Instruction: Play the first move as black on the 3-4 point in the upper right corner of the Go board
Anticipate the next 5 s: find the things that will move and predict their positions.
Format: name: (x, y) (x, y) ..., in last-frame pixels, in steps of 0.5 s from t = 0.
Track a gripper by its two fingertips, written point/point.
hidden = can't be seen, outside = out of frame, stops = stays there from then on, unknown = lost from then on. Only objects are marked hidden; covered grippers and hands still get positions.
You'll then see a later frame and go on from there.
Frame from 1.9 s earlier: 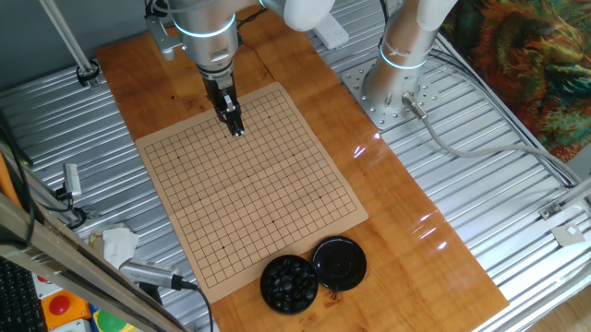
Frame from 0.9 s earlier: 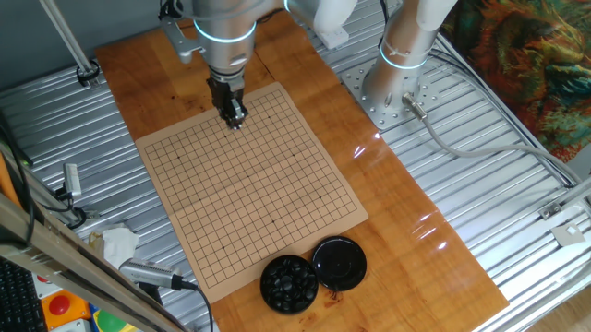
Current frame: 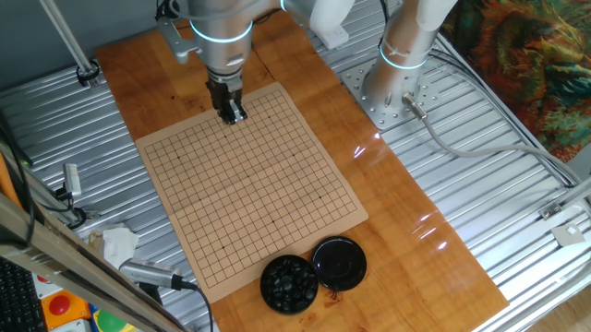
gripper: (227, 123)/(227, 123) (226, 137)/(226, 137) (221, 149)/(221, 149) stops

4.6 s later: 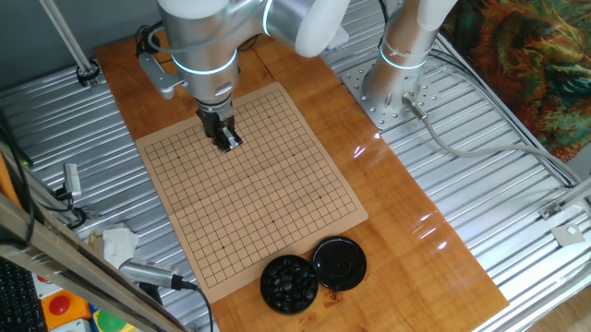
gripper: (222, 149)/(222, 149) (222, 149)/(222, 149) (222, 151)/(222, 151) (224, 171)/(224, 171) (246, 211)/(246, 211) (272, 249)/(272, 249) (297, 284)/(297, 284) stops

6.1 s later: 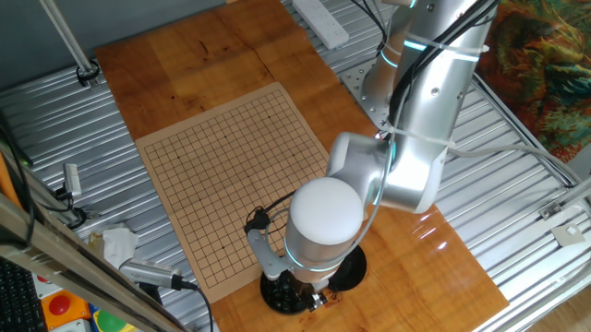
gripper: (300, 292)/(300, 292) (300, 292)/(300, 292) (300, 292)/(299, 290) (299, 290)/(294, 283) (297, 293)/(292, 285) (296, 294)/(291, 287) (296, 294)/(291, 286) (294, 291)/(292, 288) (292, 289)/(292, 289) (291, 288)/(291, 288) (293, 293)/(288, 286)

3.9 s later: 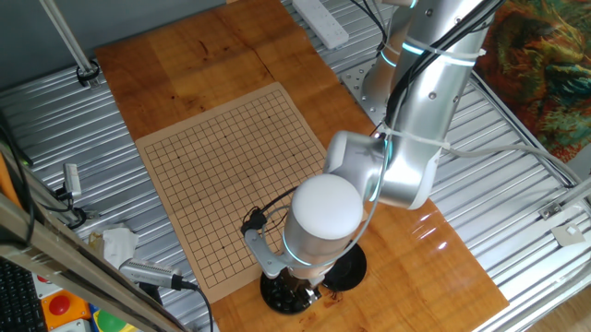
gripper: (292, 289)/(292, 289) (291, 288)/(291, 288) (293, 293)/(288, 286) (292, 293)/(287, 286) (292, 294)/(287, 287) (291, 292)/(288, 288) (289, 289)/(289, 289) (289, 285)/(289, 285) (287, 283)/(286, 282) (291, 287)/(280, 273) (292, 286)/(281, 272)

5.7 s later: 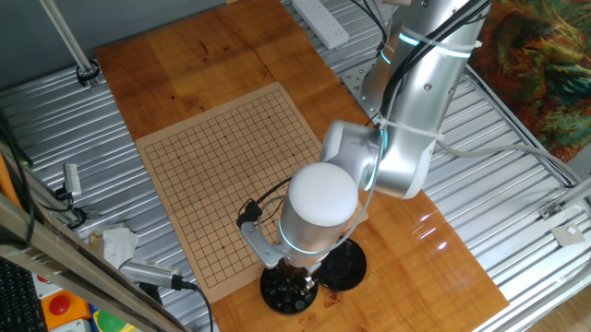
black Go stone: (285, 287) (285, 287) (285, 287) (285, 286) (282, 280) (273, 266) (265, 252) (260, 243) (258, 239) (246, 222) (235, 207)
gripper: (293, 285)/(282, 271) (293, 283)/(283, 271) (290, 279)/(287, 276) (289, 278)/(288, 277) (289, 277)/(288, 276) (284, 269)/(283, 268) (271, 254)/(270, 253) (263, 240)/(262, 239) (262, 238)/(262, 237) (254, 229)/(253, 228) (239, 205)/(238, 204)

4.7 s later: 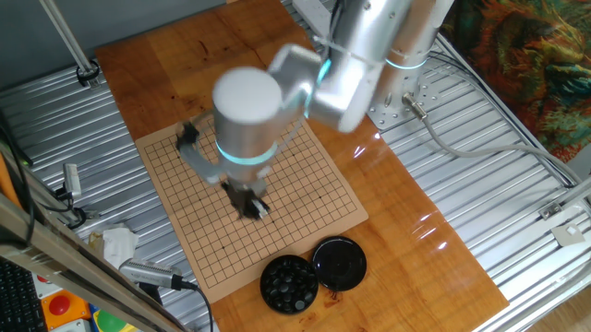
black Go stone: (241, 215) (232, 202) (231, 201) (231, 201) (231, 201) (230, 201) (230, 201) (230, 201) (221, 190) (209, 173) (199, 159)
gripper: (246, 216)/(245, 215) (236, 203)/(236, 202) (236, 202)/(235, 202) (236, 202)/(236, 201) (236, 202)/(235, 201) (236, 202)/(235, 201) (236, 202)/(236, 201) (236, 202)/(236, 200) (228, 194)/(228, 192) (213, 171)/(212, 170) (201, 158)/(201, 157)

